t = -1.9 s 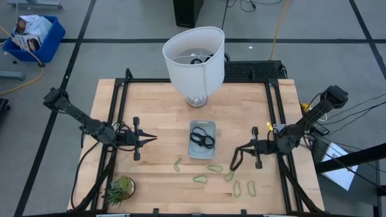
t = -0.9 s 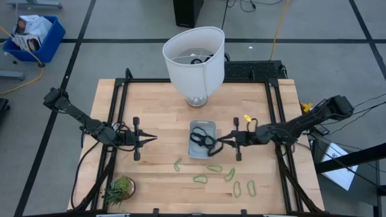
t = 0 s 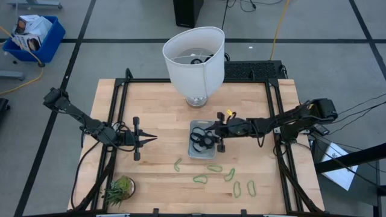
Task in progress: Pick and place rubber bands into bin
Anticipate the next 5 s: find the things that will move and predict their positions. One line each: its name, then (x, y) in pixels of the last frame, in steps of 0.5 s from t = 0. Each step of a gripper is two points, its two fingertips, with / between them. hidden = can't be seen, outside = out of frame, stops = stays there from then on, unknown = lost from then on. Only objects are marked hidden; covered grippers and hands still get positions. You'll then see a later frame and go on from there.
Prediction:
robot's left gripper: (157, 136)/(157, 138) (157, 137)/(157, 138) (157, 137)/(157, 138) (157, 137)/(157, 138) (161, 135)/(161, 136) (179, 143)/(180, 144) (176, 155)/(180, 163) (175, 154)/(179, 163) (177, 157)/(179, 164) (179, 163)/(179, 164) (172, 147)/(172, 147)
robot's right gripper: (203, 135)/(204, 129) (215, 134)/(215, 131) (237, 125)/(237, 125) (244, 127)/(244, 127) (243, 129)/(243, 129) stops

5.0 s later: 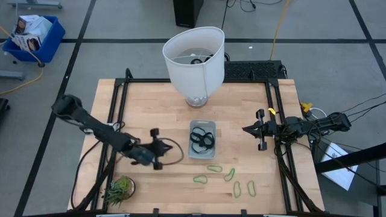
robot's left gripper: (172, 147)/(172, 147) (172, 138)/(172, 138) (196, 139)/(196, 139) (207, 145)/(207, 146) (203, 137)/(203, 148) (199, 138)/(199, 148) (181, 133)/(181, 133) (164, 129)/(164, 130) stops
robot's right gripper: (242, 130)/(242, 130) (242, 130)/(242, 130) (242, 130)/(242, 130) (242, 130)/(242, 130) (242, 130)/(242, 130) (242, 130)/(242, 130) (241, 131)/(241, 131) (241, 131)/(241, 131) (241, 131)/(241, 131) (242, 136)/(242, 136) (233, 156)/(233, 156)

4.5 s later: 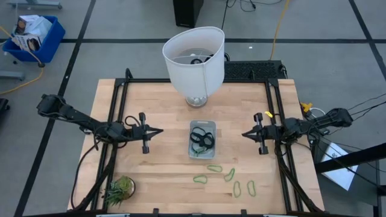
green rubber band: (229, 175) (229, 175) (229, 175) (229, 175) (229, 173) (228, 171) (227, 151) (232, 143) (232, 139) (207, 143) (204, 145)
robot's right gripper: (242, 136)/(242, 136) (233, 156)/(233, 156) (229, 180)/(226, 173) (229, 177)/(226, 169) (232, 172)/(229, 166) (231, 171)/(231, 171) (228, 151)/(228, 151) (236, 140)/(236, 140) (234, 141)/(234, 141) (209, 141)/(209, 141) (204, 141)/(204, 140)

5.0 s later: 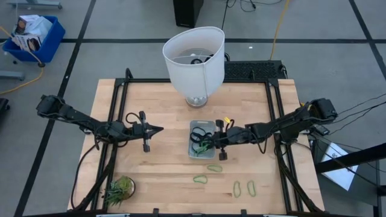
robot's left gripper: (164, 128)/(164, 129) (164, 128)/(164, 129) (164, 128)/(164, 129) (164, 128)/(164, 129) (164, 128)/(164, 129) (164, 128)/(164, 129) (171, 145)/(171, 146) (192, 167)/(192, 168) (200, 182)/(199, 189) (197, 177)/(195, 184) (196, 182)/(196, 182)
robot's right gripper: (204, 141)/(204, 140) (204, 143)/(204, 134) (209, 141)/(209, 140) (219, 140)/(219, 140) (229, 155)/(229, 155) (233, 158)/(233, 158) (234, 142)/(234, 142) (236, 138)/(236, 138) stops

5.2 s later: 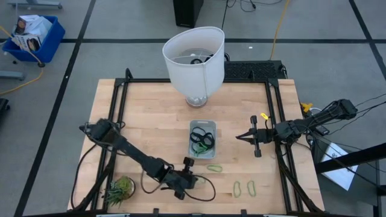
green rubber band: (199, 180) (183, 160) (193, 153) (203, 146) stops
robot's left gripper: (197, 179)/(197, 179) (181, 157)/(181, 157) (174, 133)/(174, 133) (198, 137)/(198, 137) (203, 141)/(202, 142) (203, 138)/(202, 146) (189, 133)/(189, 135) (169, 132)/(169, 132) (161, 130)/(161, 130) (153, 127)/(153, 127) (154, 128)/(154, 128)

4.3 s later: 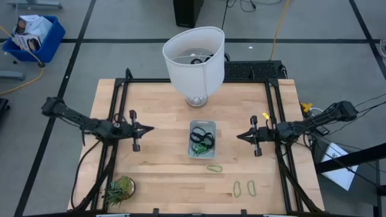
robot's right gripper: (237, 136)/(237, 136) (237, 137)/(237, 137) (237, 142)/(237, 142) (225, 161)/(224, 155) (218, 176)/(216, 168) (218, 175)/(217, 169) (221, 171)/(220, 169) (219, 165)/(219, 165) (222, 165)/(222, 164) (218, 168)/(217, 161) (215, 170)/(214, 164)

